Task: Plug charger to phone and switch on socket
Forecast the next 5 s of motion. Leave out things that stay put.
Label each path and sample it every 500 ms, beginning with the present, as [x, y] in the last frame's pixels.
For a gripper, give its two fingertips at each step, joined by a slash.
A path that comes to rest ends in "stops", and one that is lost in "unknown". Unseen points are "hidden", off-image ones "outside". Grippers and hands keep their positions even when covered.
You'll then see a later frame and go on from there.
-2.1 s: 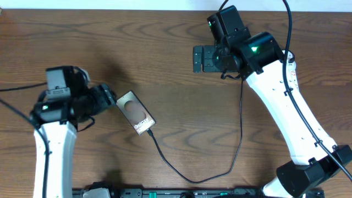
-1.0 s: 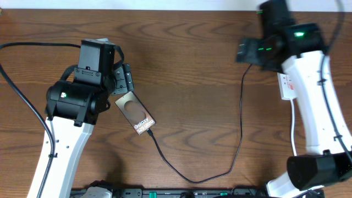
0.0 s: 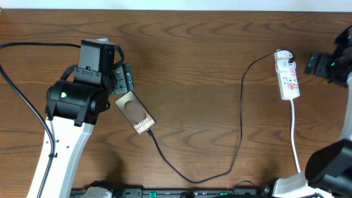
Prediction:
robot's right gripper: [305, 70]/[335, 79] [276, 85]/[298, 92] [281, 71]/[304, 77] [285, 67]/[308, 71] [284, 68]/[304, 72] [280, 69]/[300, 70] [273, 72]/[292, 74] [273, 73]/[293, 74] [274, 69]/[295, 70] [273, 68]/[293, 70] [273, 69]/[293, 72]

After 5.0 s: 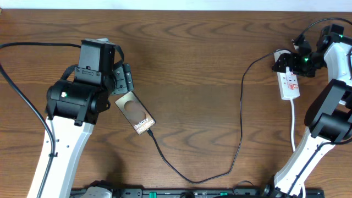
robot's right gripper: [273, 69]/[293, 72] [273, 69]/[293, 72] [273, 68]/[293, 72] [273, 67]/[292, 72] [273, 67]/[292, 72] [273, 67]/[291, 72] [272, 68]/[290, 72] [271, 66]/[291, 73] [288, 58]/[313, 69] [329, 42]/outside [329, 64]/outside

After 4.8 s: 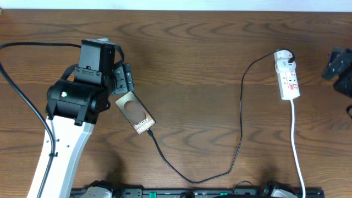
robot's left gripper: [97, 77]/[126, 73] [97, 77]/[126, 73] [97, 77]/[126, 73] [96, 81]/[124, 77] [94, 95]/[121, 91] [84, 103]/[108, 98] [83, 111]/[107, 106] [95, 113]/[120, 112] stops
robot's right gripper: [335, 52]/outside [319, 81]/outside [314, 89]/[351, 107] stops

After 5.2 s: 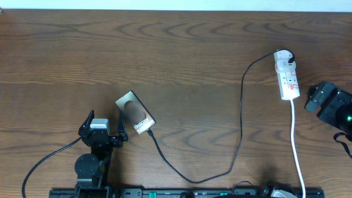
robot's right gripper: [311, 89]/[348, 106] [313, 83]/[350, 100] [293, 73]/[320, 83] [262, 104]/[287, 109] [252, 113]/[283, 111] stops

